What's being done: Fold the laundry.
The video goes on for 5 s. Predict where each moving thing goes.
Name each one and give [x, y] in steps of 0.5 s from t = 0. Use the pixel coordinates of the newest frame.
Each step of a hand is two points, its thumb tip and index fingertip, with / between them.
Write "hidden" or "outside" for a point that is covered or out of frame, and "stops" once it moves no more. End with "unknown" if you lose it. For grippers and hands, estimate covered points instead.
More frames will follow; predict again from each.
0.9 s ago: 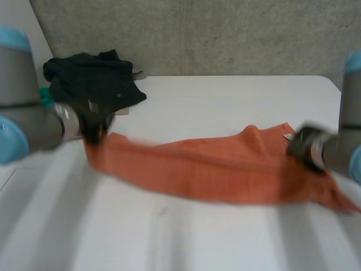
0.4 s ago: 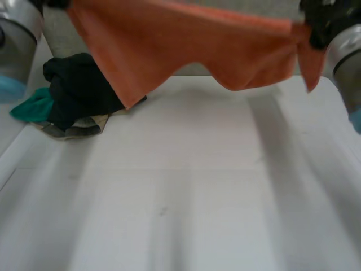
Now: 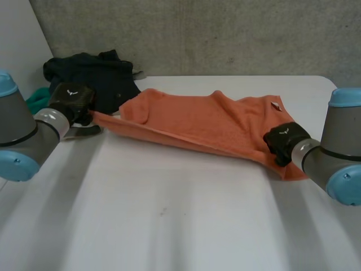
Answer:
orange towel: [210, 128] [209, 134] [208, 128] [208, 142] [208, 157] [204, 156] [202, 152] [202, 161] [208, 191] [213, 182] [212, 178]
left robot hand: [88, 121]/[93, 113] [85, 123]/[89, 116] [85, 123]/[90, 116] [83, 141]/[90, 134] [81, 158]/[91, 151] [81, 155]/[89, 147] [82, 152]/[90, 144] [73, 173]/[83, 165] [57, 217]/[74, 207] [82, 169]/[93, 160] [91, 151]/[100, 142]
right robot hand: [280, 164]/[271, 152] [290, 187]/[280, 164] [297, 173]/[284, 151] [307, 173]/[295, 155] [317, 172]/[305, 158] [320, 190]/[303, 167] [316, 196]/[301, 177] [326, 191]/[316, 180] [339, 216]/[323, 200] [309, 221]/[287, 192] [286, 216]/[269, 190]

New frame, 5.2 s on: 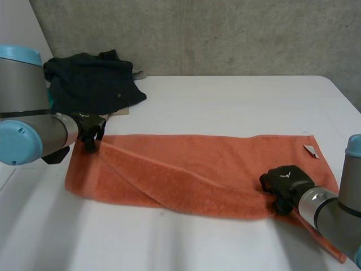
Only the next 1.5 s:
orange towel: [210, 178] [226, 27] [211, 111] [208, 128]
left robot hand: [91, 151]/[99, 142] outside [87, 125]/[92, 116] [84, 133]/[89, 124]
right robot hand: [278, 211]/[266, 191] [337, 15]/[328, 8] [298, 140]/[290, 126] [315, 162]/[310, 152]

